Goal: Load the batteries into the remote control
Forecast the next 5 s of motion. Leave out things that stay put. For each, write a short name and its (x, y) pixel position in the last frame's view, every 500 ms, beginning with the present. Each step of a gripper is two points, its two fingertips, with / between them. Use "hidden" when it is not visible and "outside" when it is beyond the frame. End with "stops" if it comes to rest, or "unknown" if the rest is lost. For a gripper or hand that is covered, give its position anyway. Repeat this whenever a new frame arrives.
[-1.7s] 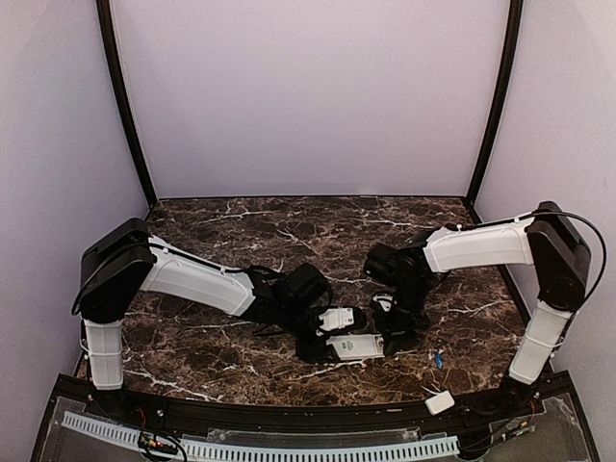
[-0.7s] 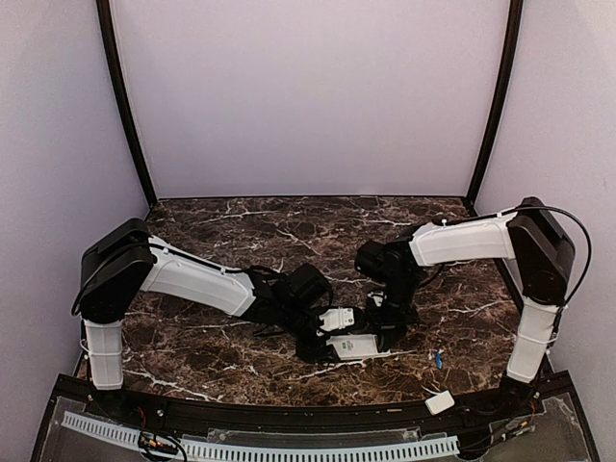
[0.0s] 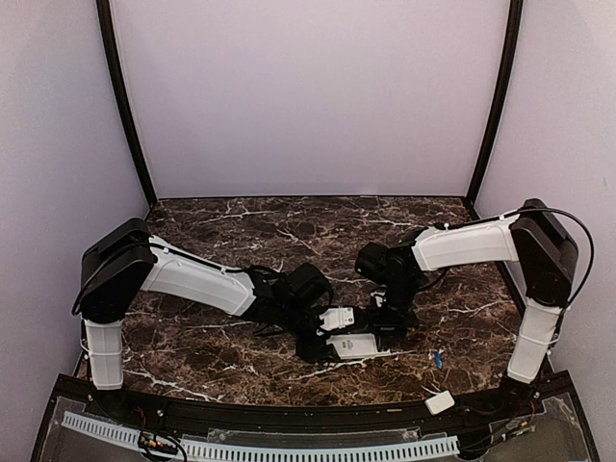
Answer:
robot's right gripper: (378, 348)/(383, 347) (374, 339)/(383, 339) (375, 332)/(383, 332) (381, 340)/(387, 340) (381, 346)/(385, 346) (381, 347)/(384, 347) (381, 347)/(383, 347) (387, 339)/(389, 339) (383, 348)/(385, 348) stops

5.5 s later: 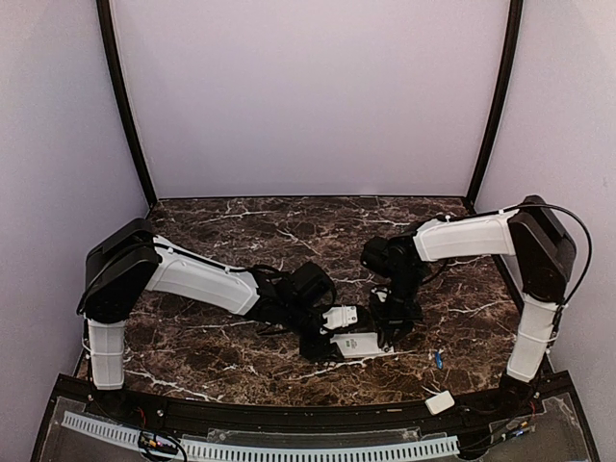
robot's right gripper: (380, 346)/(388, 345) (384, 340)/(393, 340) (391, 353)/(395, 353) (388, 351)/(391, 352) (386, 353)/(388, 353) (385, 353)/(387, 353) (386, 353)/(386, 353) (389, 356)/(389, 356) (385, 331)/(387, 332) (382, 341)/(383, 341) (380, 344)/(380, 344)

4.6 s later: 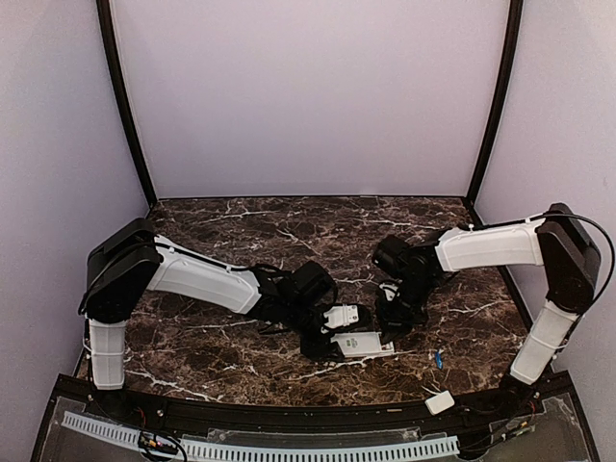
blue battery: (438, 360) (438, 360) (438, 360) (438, 360) (433, 361) (430, 360) (418, 343) (405, 315) (411, 299) hidden hidden
robot's left gripper: (338, 340)/(340, 361) (338, 340)/(340, 361) (338, 340)/(340, 361) (338, 340)/(340, 360) (338, 340)/(340, 360) (338, 340)/(340, 360) (338, 340)/(340, 360) (339, 340)/(340, 360) (339, 340)/(341, 360) (337, 337)/(339, 361) (321, 329)/(322, 354)
robot's right gripper: (382, 342)/(383, 342) (380, 344)/(380, 344) (407, 323)/(420, 323) (423, 357)/(450, 358) (428, 365)/(435, 365) (428, 361)/(434, 360) (420, 345)/(422, 344) (399, 313)/(401, 313) (410, 301)/(412, 301) (398, 285)/(399, 284) (412, 328)/(411, 327)

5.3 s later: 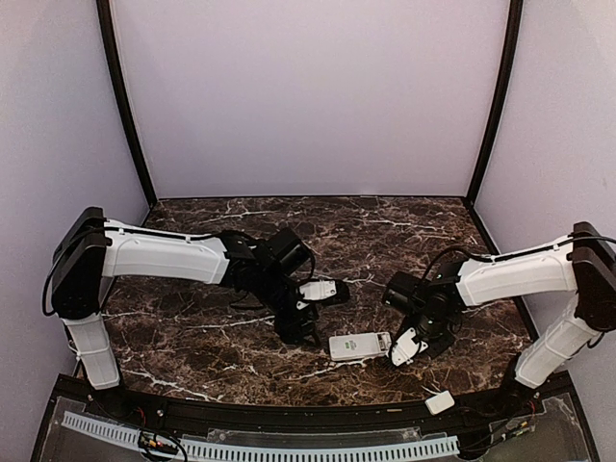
blue battery: hidden hidden (418, 347) (418, 347) (418, 347) (418, 347) (417, 347) (405, 253) (382, 173) (395, 116) (394, 129)
robot's left gripper: (317, 320)/(319, 345) (315, 321)/(317, 346) (314, 321)/(317, 346) (304, 283)/(315, 306) (300, 276)/(313, 299) (300, 276)/(312, 300) (300, 276)/(312, 300) (299, 275)/(311, 300) (301, 256)/(311, 285) (308, 248)/(318, 277) (308, 252)/(317, 281)
robot's right gripper: (422, 348)/(420, 345) (421, 347)/(414, 339) (406, 303)/(398, 261) (408, 216)/(427, 219) (417, 329)/(434, 341) (410, 343)/(422, 350) (414, 348)/(415, 349) (388, 258)/(389, 258) (376, 169)/(376, 167) (394, 116)/(394, 115) (393, 132)/(393, 132)

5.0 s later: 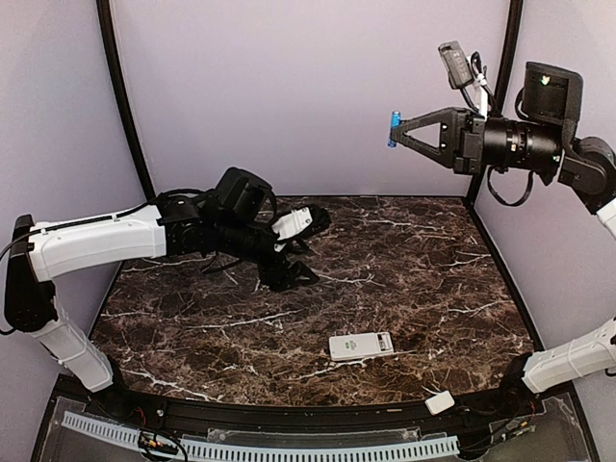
blue battery: (394, 129) (397, 133) (404, 139) (421, 151) (434, 172) (437, 193) (439, 167) (460, 116) (478, 85) (441, 140) (380, 248)
robot's left gripper: (308, 252)/(317, 281) (306, 260)/(314, 289) (307, 260)/(314, 289) (319, 244)/(325, 275) (325, 239)/(331, 272) (332, 226)/(338, 260) (335, 228)/(342, 261) (336, 225)/(344, 258) (336, 227)/(344, 260) (333, 229)/(342, 261) (298, 234)/(311, 265)
robot's right gripper: (392, 131)/(392, 131) (396, 135)/(396, 135) (402, 143)/(401, 142) (431, 157)/(430, 155) (433, 178)/(431, 175) (436, 200)/(435, 197) (436, 195)/(436, 192) (463, 109)/(461, 108) (488, 94)/(486, 93) (406, 110)/(406, 110) (390, 274)/(391, 273)

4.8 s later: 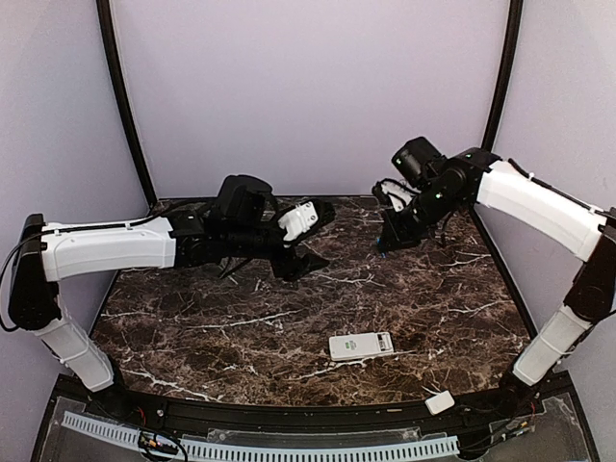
blue battery: (380, 248) hidden hidden hidden hidden (417, 358) (417, 358) (417, 358) (417, 359) (412, 357) (381, 342)
robot's left gripper: (316, 233)/(328, 264) (277, 228)/(292, 261) (275, 227)/(290, 261) (274, 227)/(290, 261) (275, 227)/(290, 261) (283, 236)/(297, 270) (294, 247)/(309, 280) (305, 269)/(315, 309) (307, 272)/(316, 313) (311, 282)/(318, 324) (322, 333)/(321, 373)
robot's right gripper: (380, 248)/(381, 248) (412, 314)/(412, 313) (424, 353)/(423, 352) (418, 360)/(413, 357) (425, 359)/(391, 337) (374, 218)/(400, 197) (404, 314)/(424, 319) (417, 354)/(433, 358) (417, 358)/(425, 360) (416, 357)/(418, 357) (379, 325)/(381, 325)

